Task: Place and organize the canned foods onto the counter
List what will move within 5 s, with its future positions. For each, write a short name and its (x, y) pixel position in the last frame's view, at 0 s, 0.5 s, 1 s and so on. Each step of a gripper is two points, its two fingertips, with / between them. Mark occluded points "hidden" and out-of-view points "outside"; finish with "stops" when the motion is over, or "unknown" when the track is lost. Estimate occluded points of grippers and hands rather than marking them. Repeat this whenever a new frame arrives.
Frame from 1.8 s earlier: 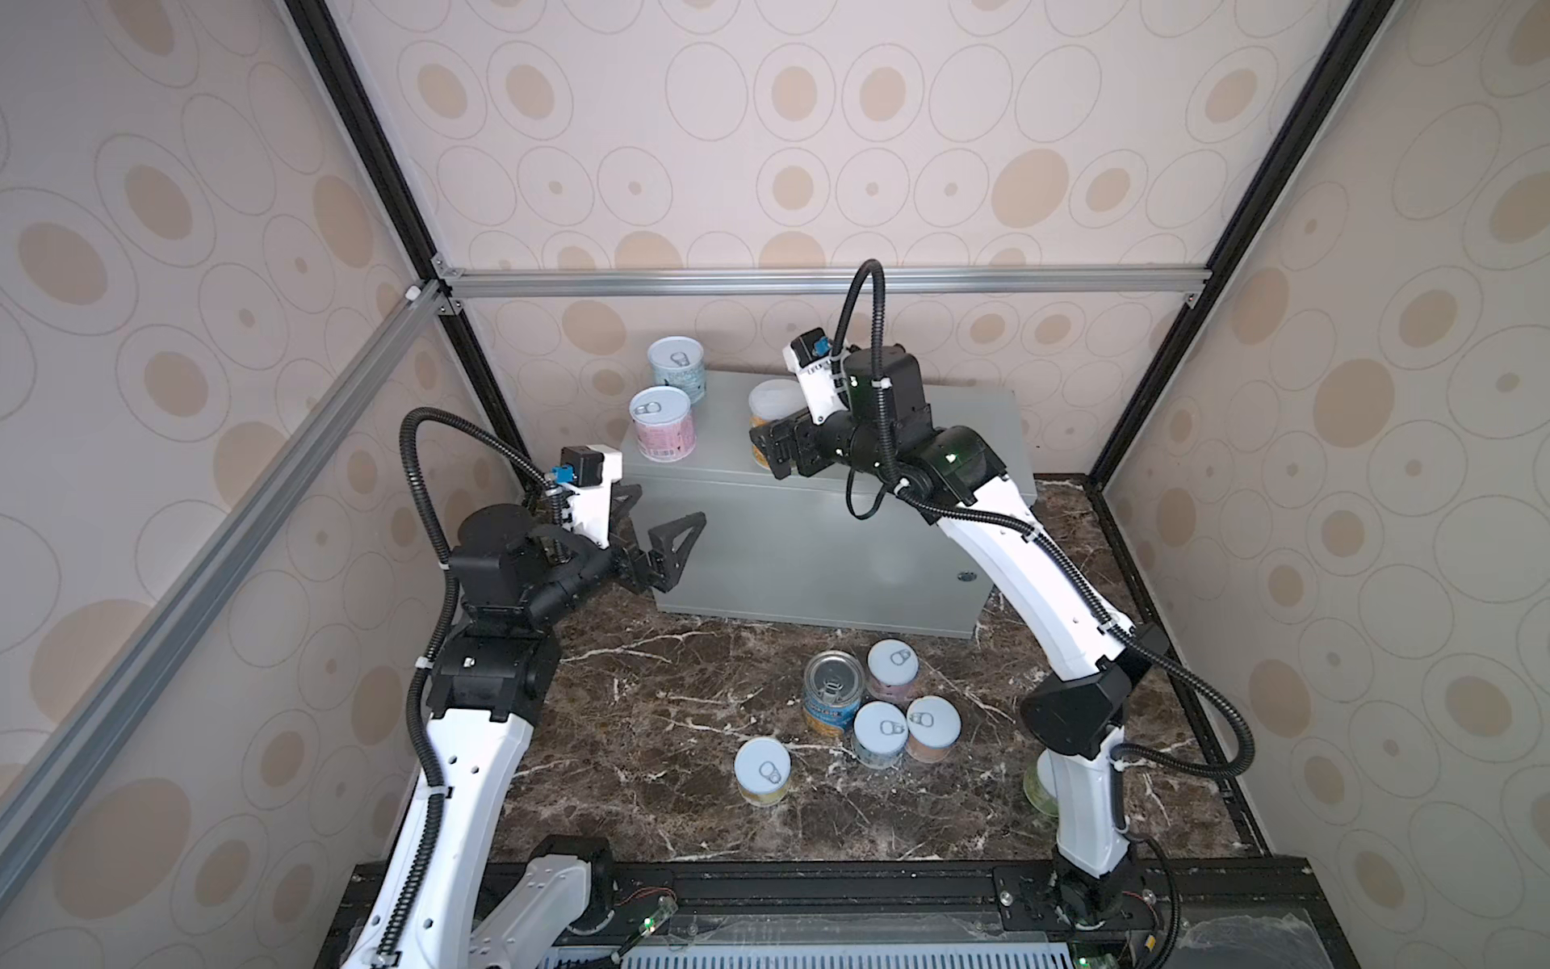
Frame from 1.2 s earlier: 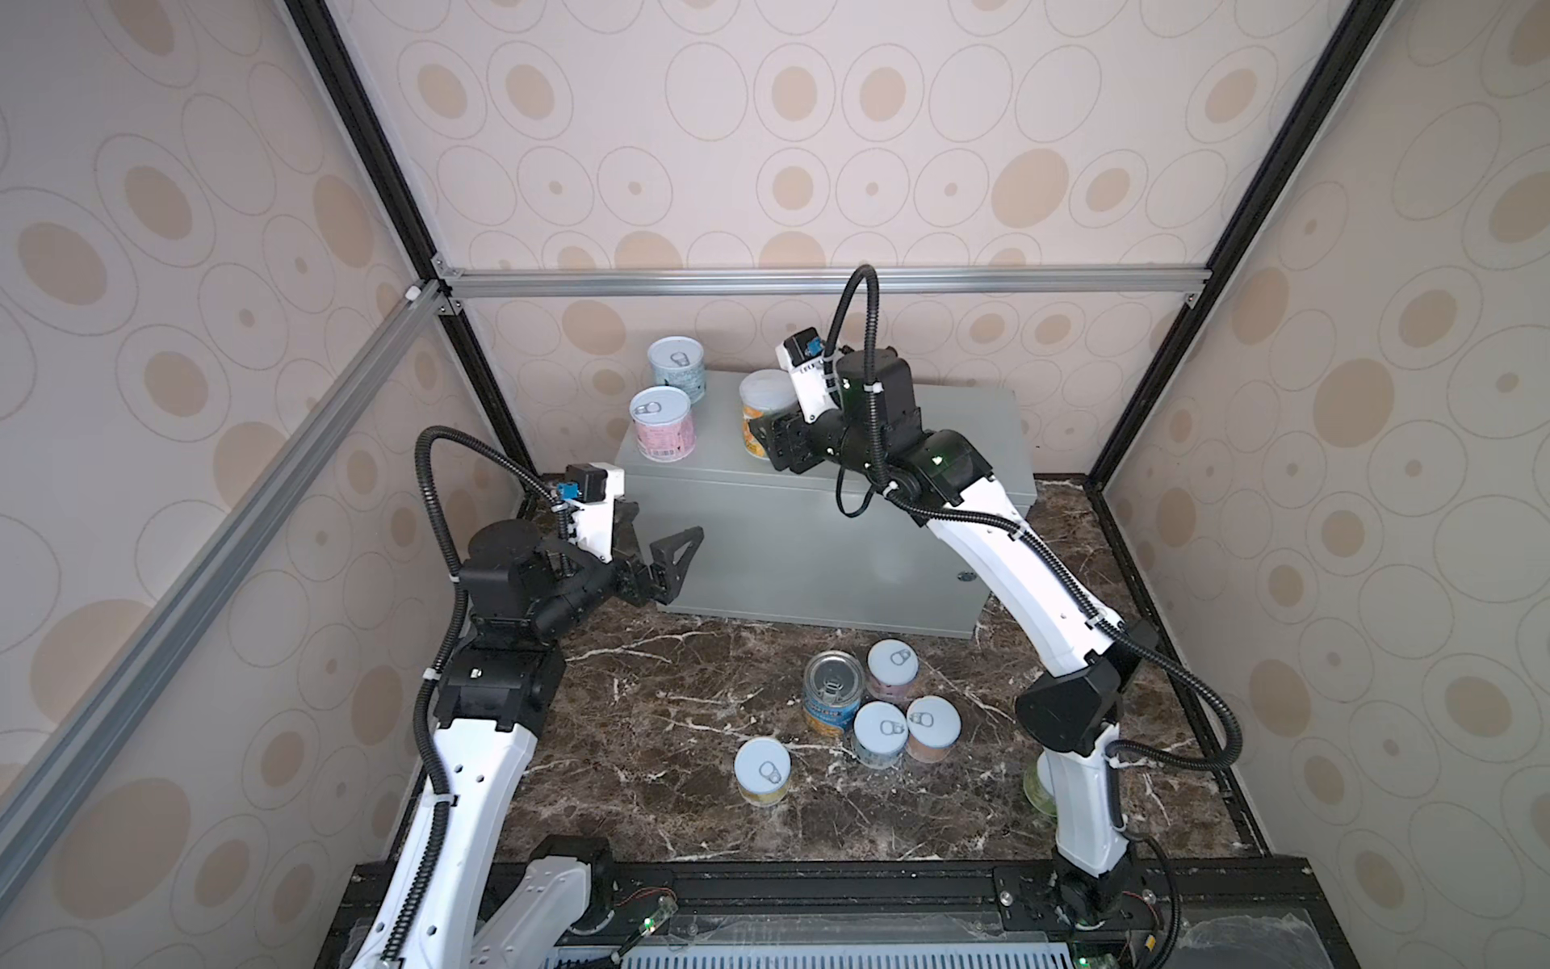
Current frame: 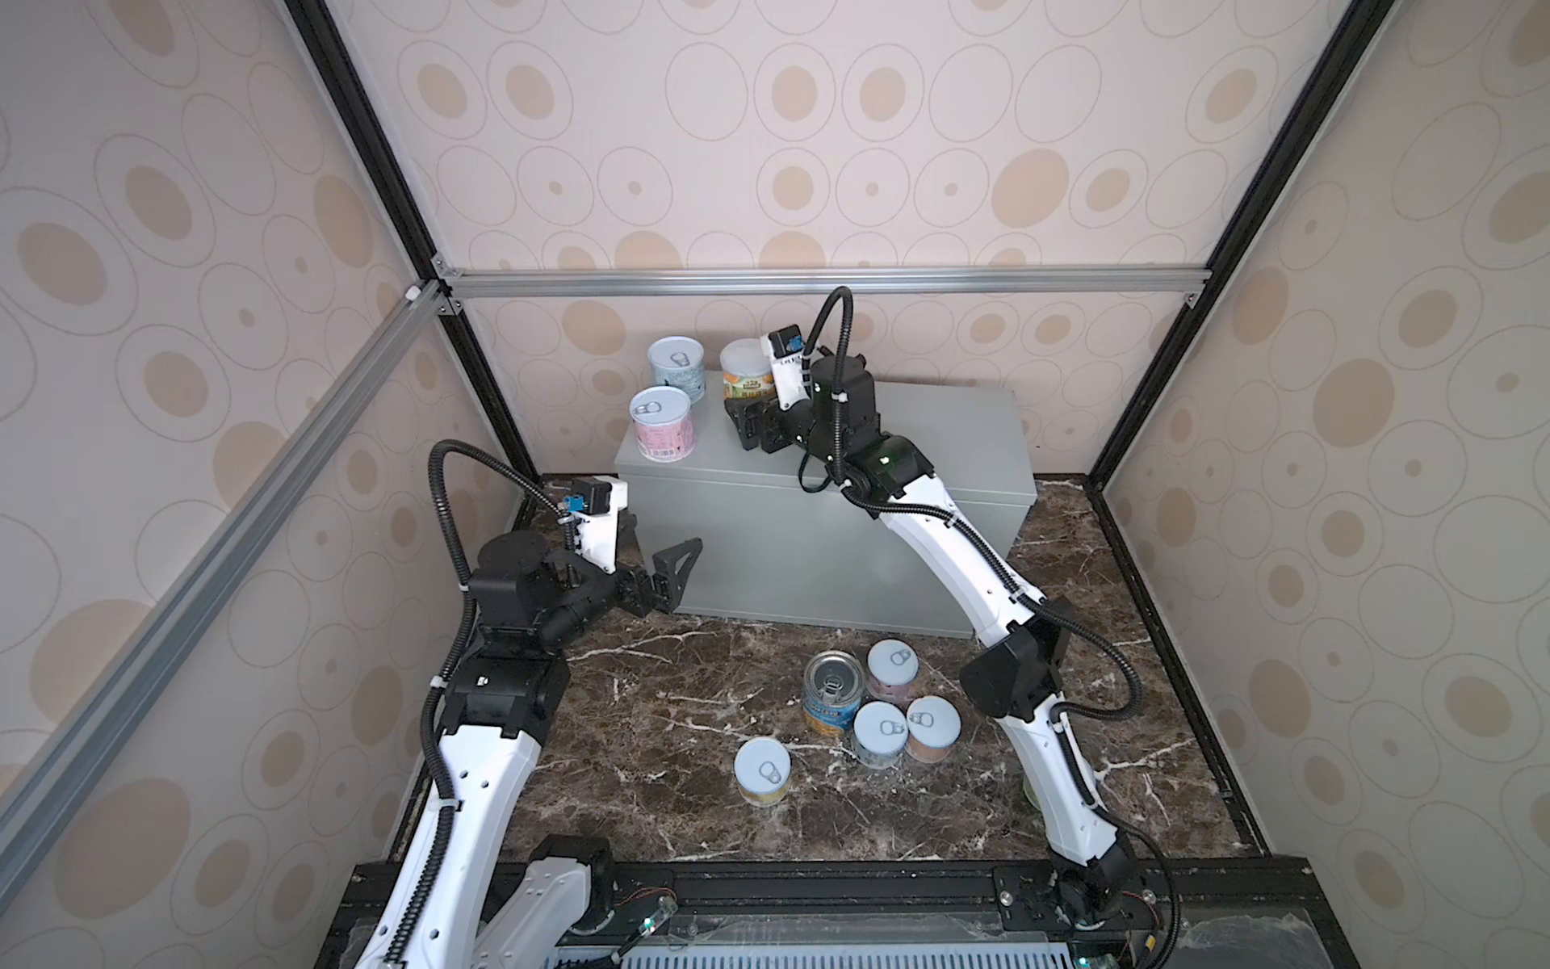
right gripper: (724, 402)/(775, 390) (727, 402)/(777, 390) (729, 407)/(780, 392) (741, 414)/(787, 397) (736, 409)/(785, 395) (736, 403)/(780, 388) (734, 400)/(780, 385) (734, 400)/(780, 385) (728, 405)/(778, 391) (758, 436)/(806, 420) (810, 558)/(864, 541)

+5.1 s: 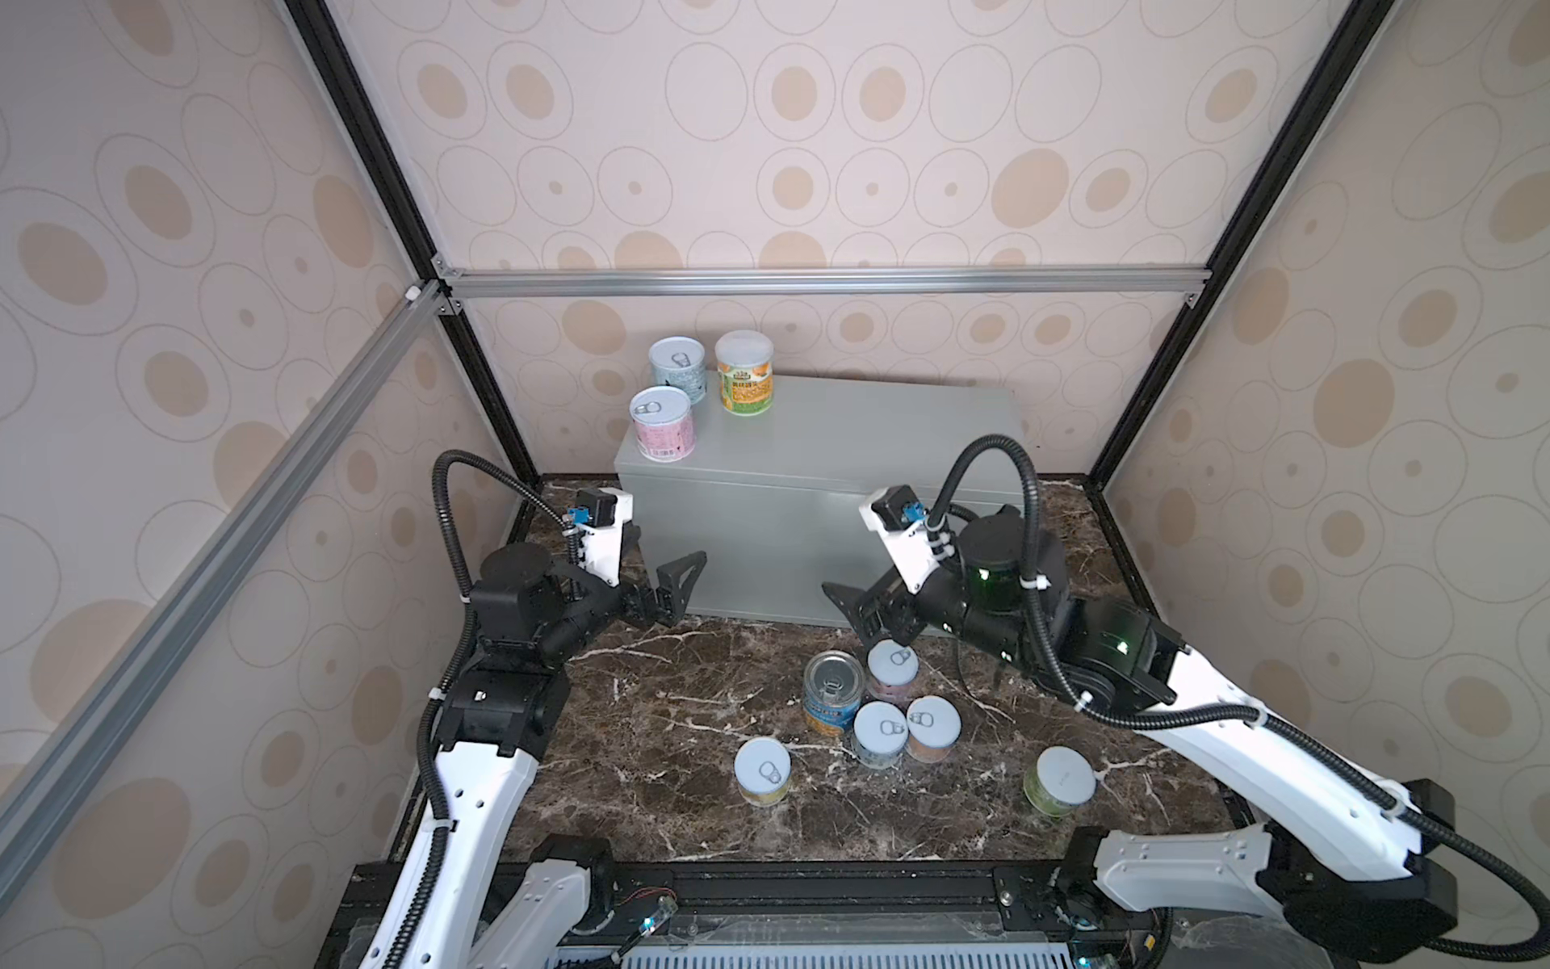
large blue soup can: (833, 693) (833, 693) (833, 693) (830, 690) (825, 685) (820, 680) (809, 655) (799, 635) (799, 652) (782, 671) (782, 671)
left gripper: (707, 552)/(642, 526) (714, 586)/(651, 557) (720, 583)/(662, 556) (722, 580)/(666, 553) (723, 578)/(666, 550) (724, 575)/(666, 546) (723, 574)/(665, 544) (722, 574)/(664, 543) (722, 574)/(664, 543) (719, 594)/(661, 572) (705, 606)/(644, 589)
right gripper: (821, 586)/(877, 569) (840, 734)/(872, 693) (821, 710)/(859, 681) (811, 702)/(852, 676) (806, 700)/(847, 672) (801, 698)/(842, 668) (795, 680)/(835, 644) (790, 646)/(829, 614) (792, 598)/(831, 596) (806, 676)/(838, 649) (751, 671)/(794, 647)

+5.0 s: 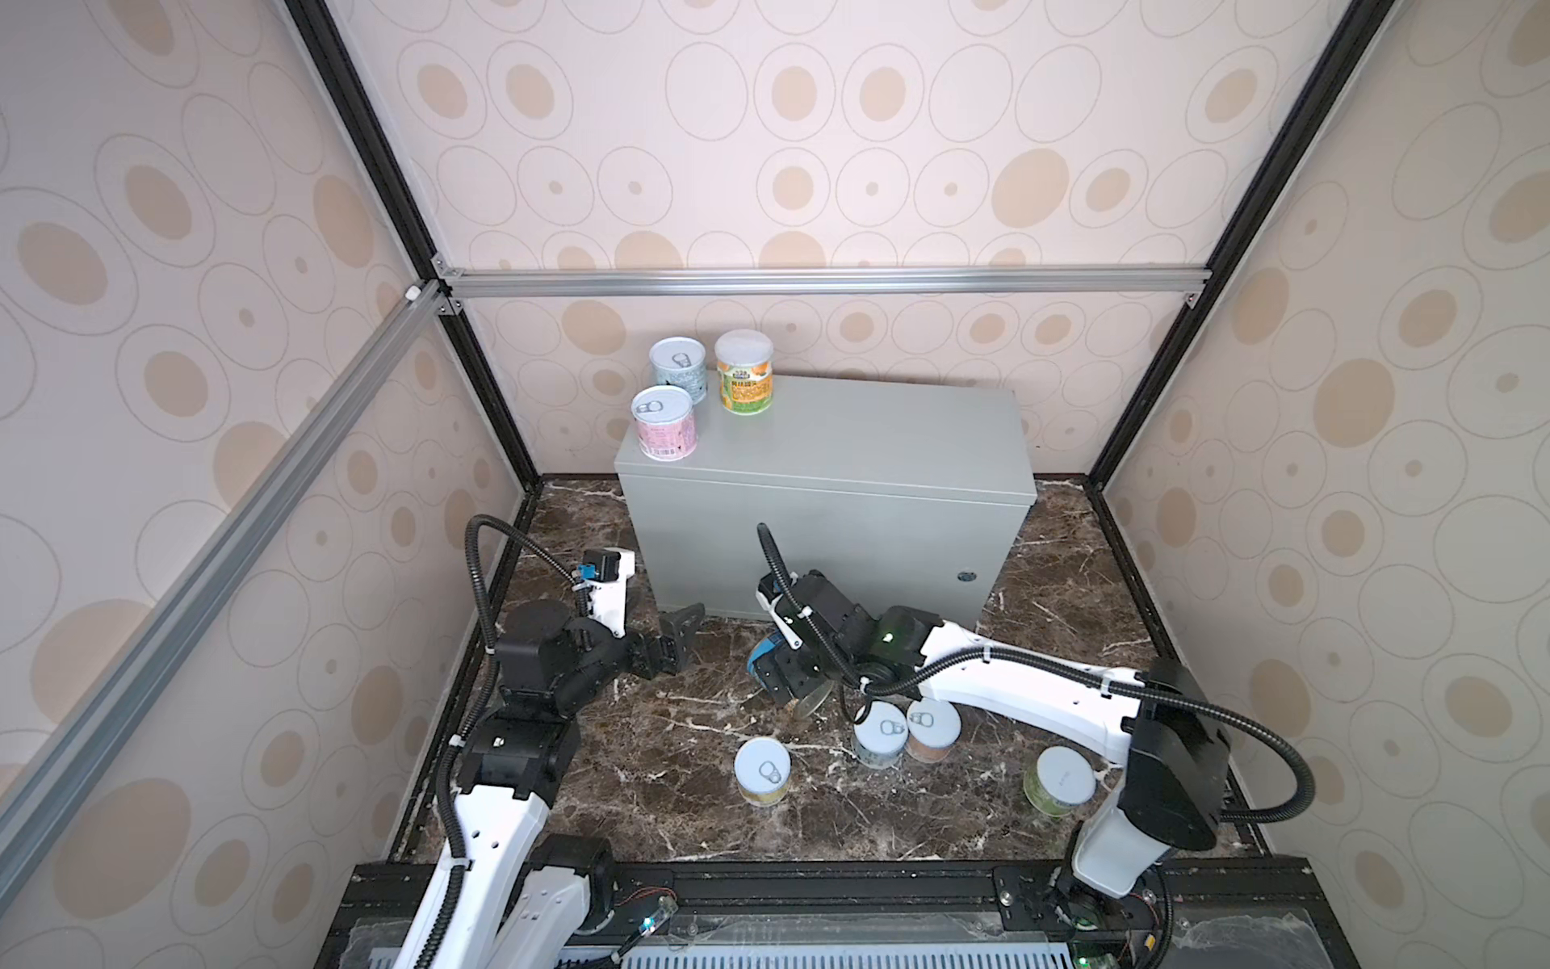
large blue soup can: (782, 671) (777, 671) (777, 669) (780, 672) (791, 677) (777, 656) (773, 648) (773, 648) (777, 654) (785, 662) (785, 594)
left gripper: (705, 606)/(644, 589) (699, 614)/(638, 597) (693, 620)/(635, 601) (694, 619)/(635, 600) (698, 614)/(638, 597) (703, 604)/(643, 586) (706, 599)/(646, 580) (707, 597)/(647, 578) (707, 594)/(647, 575) (707, 592)/(647, 572) (703, 570)/(639, 548)
right gripper: (751, 671)/(794, 647) (749, 686)/(806, 669) (751, 685)/(802, 659) (753, 684)/(805, 662) (762, 687)/(812, 663) (758, 673)/(803, 648) (757, 663)/(800, 638) (750, 663)/(798, 639) (753, 668)/(802, 644) (761, 675)/(810, 652) (757, 608)/(809, 584)

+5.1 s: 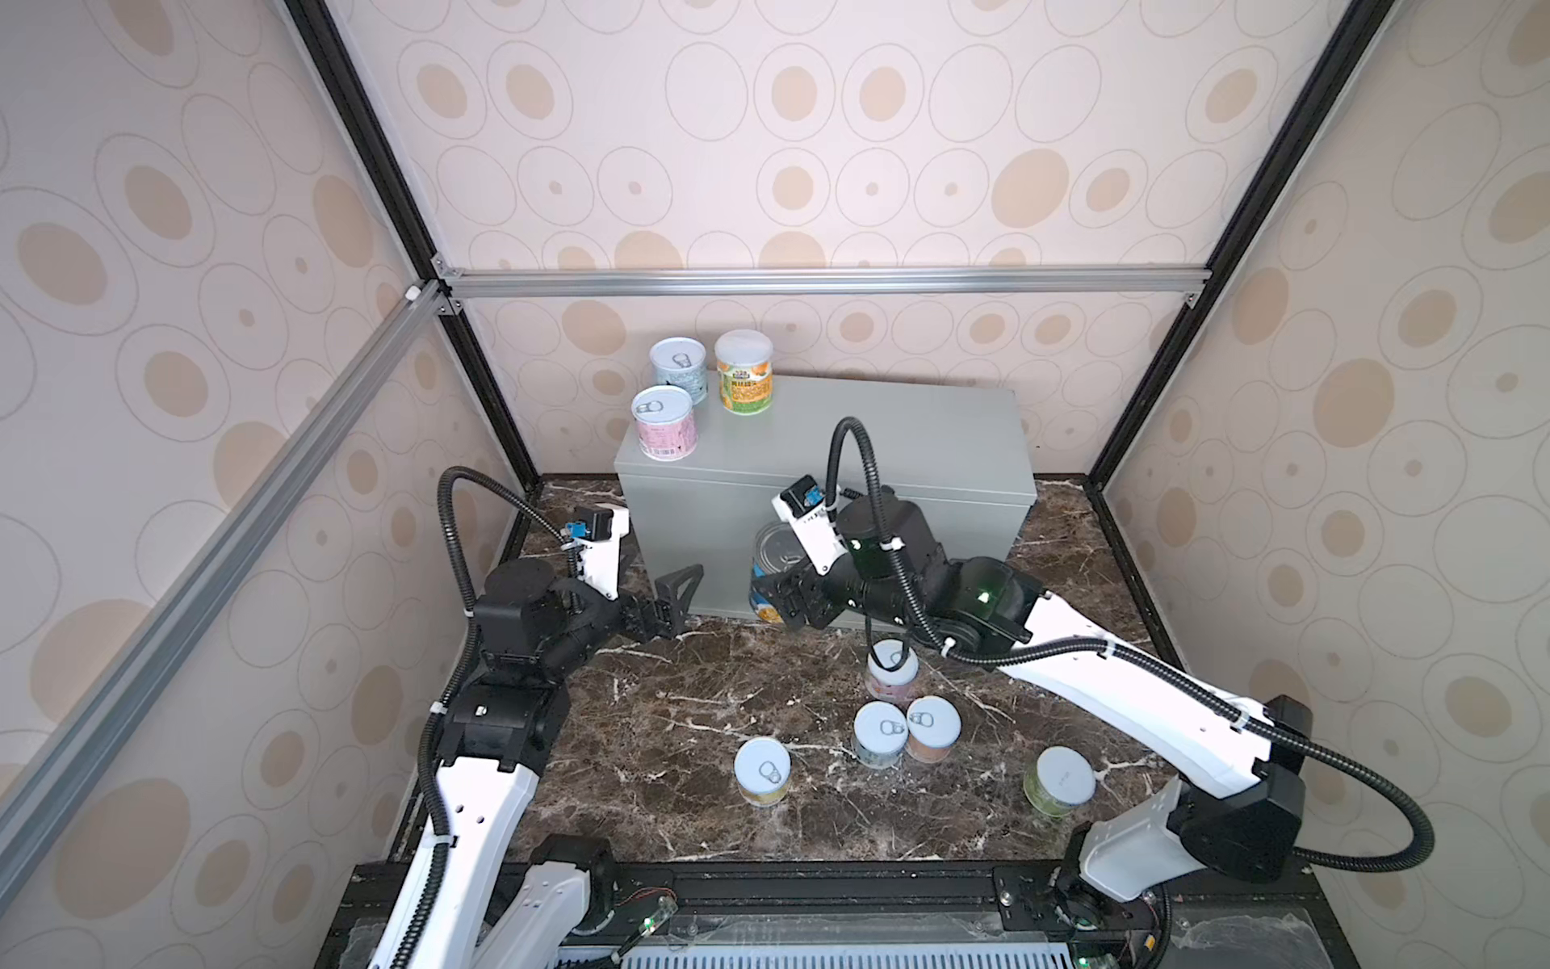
large blue soup can: (785, 577) (783, 485) (773, 441) (767, 421) (763, 419) (763, 417) (759, 413) (752, 406) stops
right gripper: (756, 591)/(809, 567) (749, 497)/(805, 475) (739, 448)/(794, 431) (736, 421)/(792, 414) (730, 421)/(789, 413) (730, 438)/(788, 426) (734, 452)/(787, 433) (728, 443)/(781, 424) stops

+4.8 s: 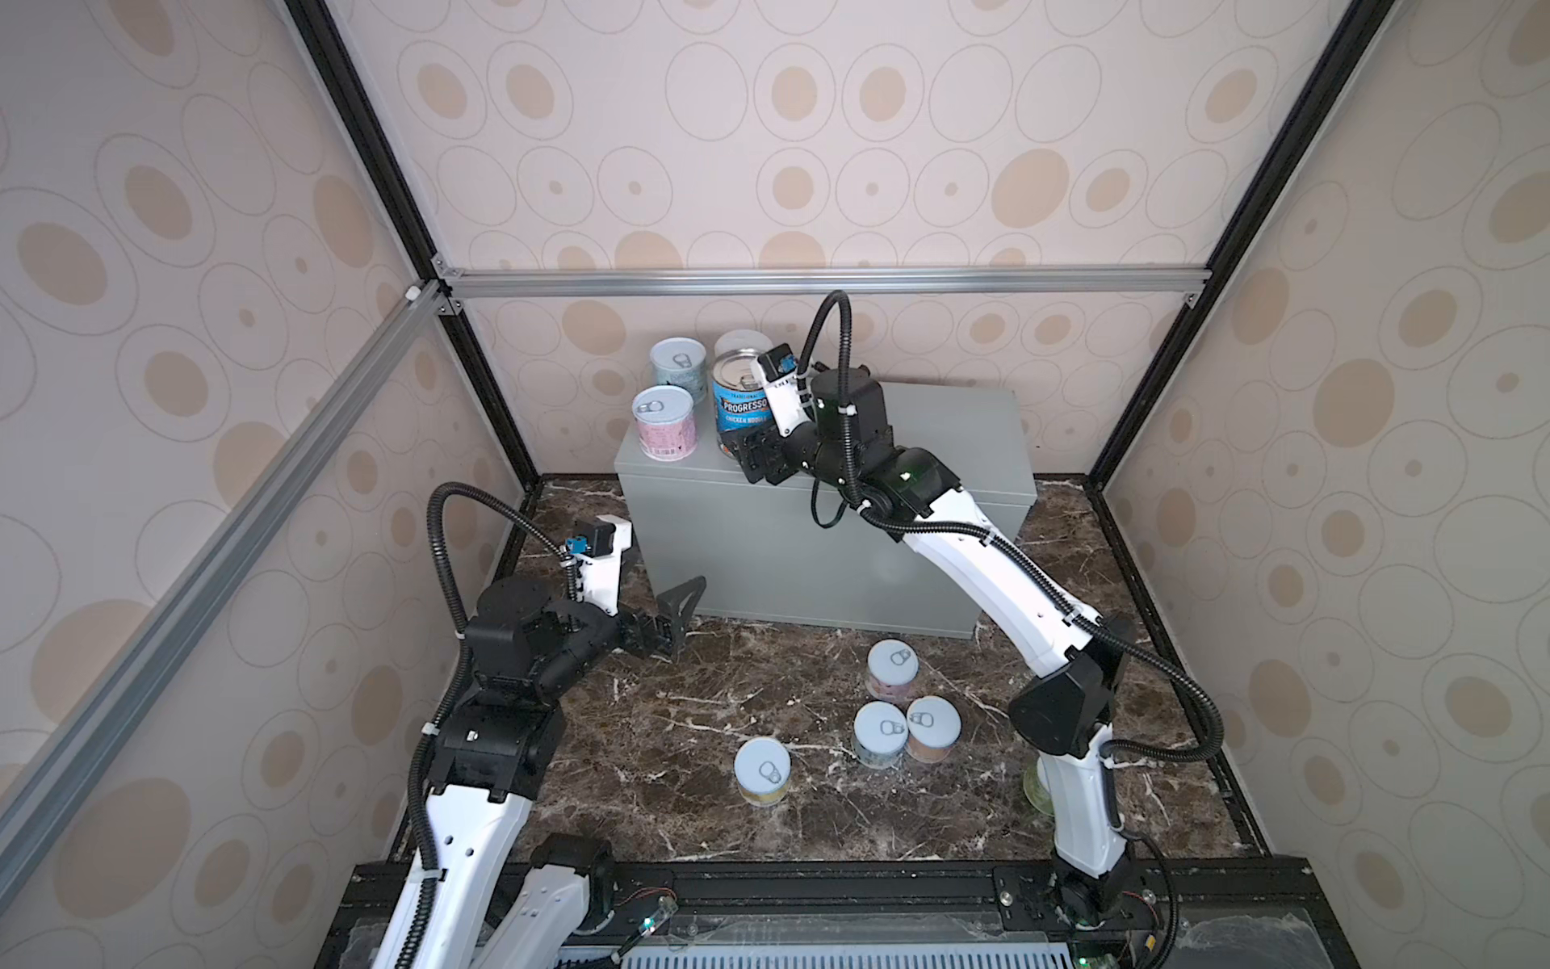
right gripper: (724, 438)/(777, 422) (718, 441)/(773, 424) (719, 443)/(775, 426) (744, 466)/(798, 447) (803, 598)/(858, 583) (784, 555)/(842, 542) (794, 451)/(838, 451) (775, 443)/(819, 436) (790, 431)/(831, 426) (784, 436)/(825, 426) (775, 434)/(819, 424)

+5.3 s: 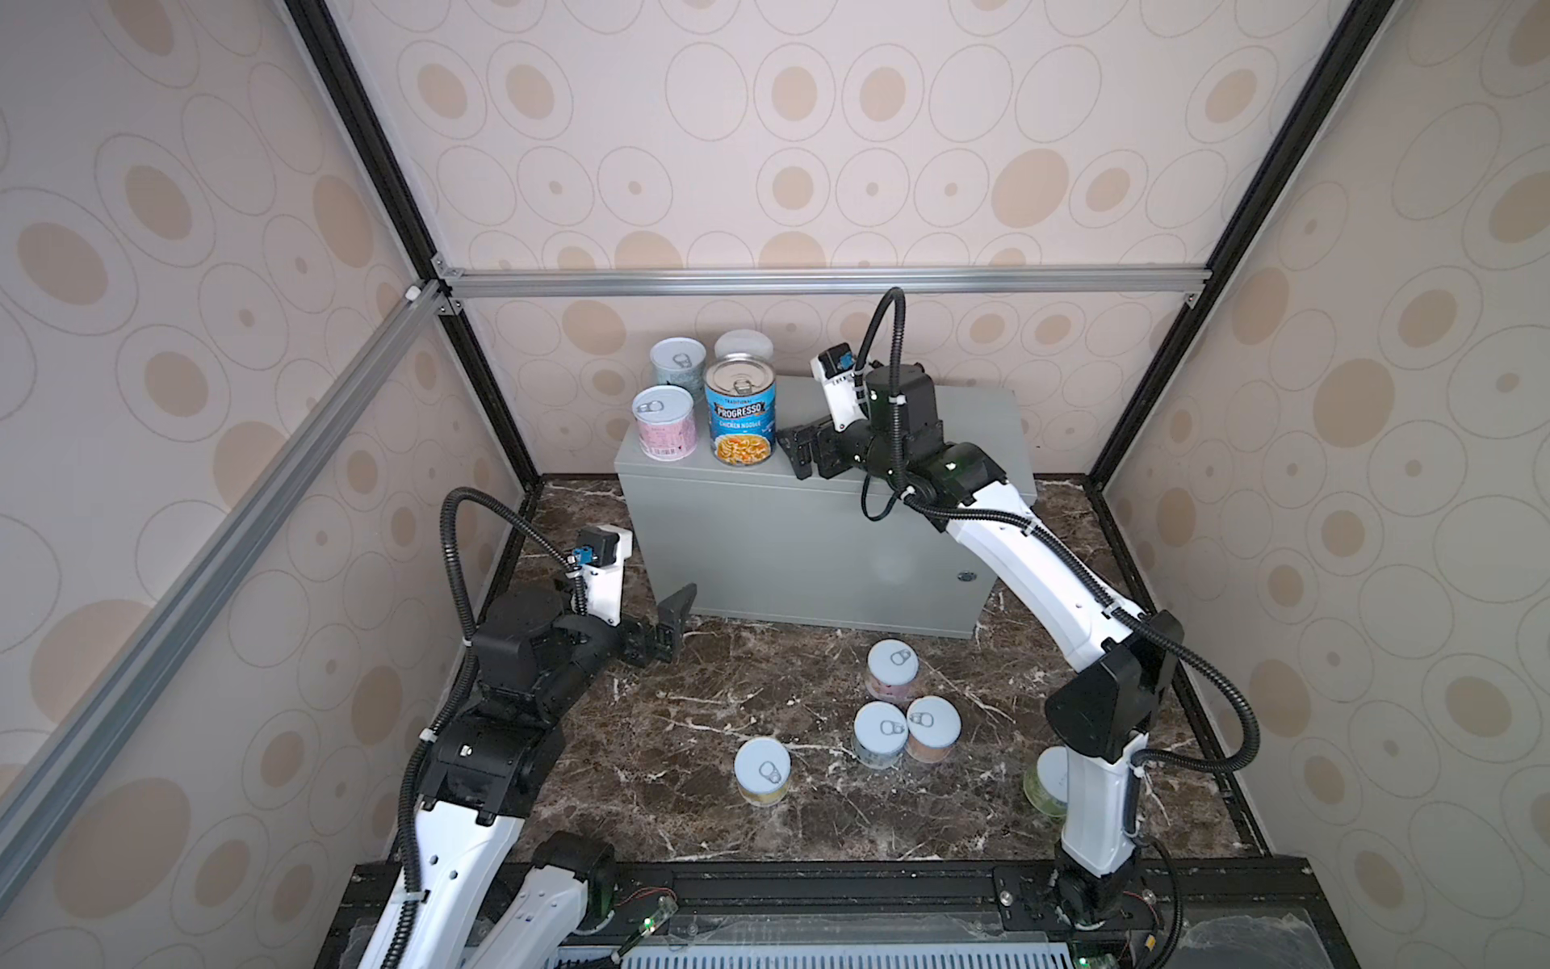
small pale yellow can: (763, 770) (763, 770) (763, 770) (763, 770) (763, 770) (763, 770) (768, 769) (797, 712) (858, 531) (873, 426) (861, 420)
right gripper: (773, 434)/(819, 424) (789, 464)/(836, 451) (802, 504)/(852, 489) (782, 710)/(823, 683) (748, 790)/(782, 751) (742, 786)/(781, 752) (742, 781)/(785, 752) (774, 725)/(819, 696) (835, 544)/(885, 522) (847, 431)/(899, 419) (828, 405)/(881, 397)

